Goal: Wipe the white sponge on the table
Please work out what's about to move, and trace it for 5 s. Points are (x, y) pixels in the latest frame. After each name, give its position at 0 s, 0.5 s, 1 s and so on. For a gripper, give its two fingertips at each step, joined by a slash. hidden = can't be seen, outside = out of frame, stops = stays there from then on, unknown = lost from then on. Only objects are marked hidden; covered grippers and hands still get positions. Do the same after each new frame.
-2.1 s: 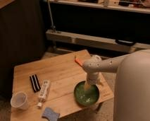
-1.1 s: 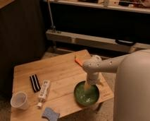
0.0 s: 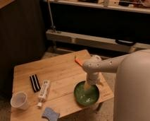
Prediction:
robot's right gripper: (85, 89)/(100, 84) (81, 90)/(95, 81) (68, 101)/(81, 85) (69, 101)/(81, 85) (66, 109)/(75, 92) (59, 114)/(66, 95) (52, 120)/(57, 100) outside/(54, 104) outside/(51, 105) outside/(52, 106) (47, 120)/(52, 109)

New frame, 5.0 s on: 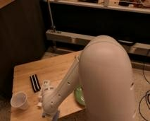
blue-grey sponge: (51, 114) (53, 112) (56, 110) (58, 106) (54, 103) (50, 100) (48, 96) (56, 91) (65, 94) (63, 101) (59, 111)
white toothpaste tube: (44, 93) (44, 93) (44, 93) (44, 93) (42, 91) (40, 89) (39, 87) (40, 86) stops
black and white striped band: (35, 83) (35, 83) (35, 83) (35, 83) (35, 82) (34, 81) (33, 81) stops
robot's right gripper: (47, 120)/(52, 109) (49, 118)/(53, 108) (53, 115)/(57, 105) (55, 110)/(59, 101) (52, 109)/(56, 99) (47, 106)/(50, 97) (44, 100)/(47, 92) (53, 94)/(57, 86) (63, 95)/(67, 87) (61, 103)/(65, 95) (57, 116)/(60, 105)

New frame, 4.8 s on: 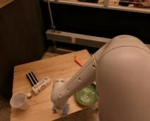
blue-grey sponge: (61, 109) (56, 114) (47, 109) (45, 103) (52, 98) (59, 95) (63, 101) (57, 112) (50, 116) (45, 109) (49, 99)
robot's right gripper: (59, 111)/(62, 102) (54, 118)/(57, 108) (46, 115)/(49, 104) (43, 108)/(45, 99) (48, 99)/(51, 91) (58, 97)/(62, 89) (62, 101)/(65, 93) (56, 118)/(58, 107) outside/(51, 114) (41, 115)/(42, 105) (46, 100)/(47, 95)

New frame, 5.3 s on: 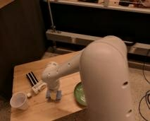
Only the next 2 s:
blue-grey sponge: (54, 95) (59, 98) (56, 110) (52, 109) (47, 108)
robot's right gripper: (53, 95)/(54, 90) (61, 96)/(62, 92) (56, 110)/(58, 104) (51, 117)/(52, 111) (46, 112)/(47, 106)

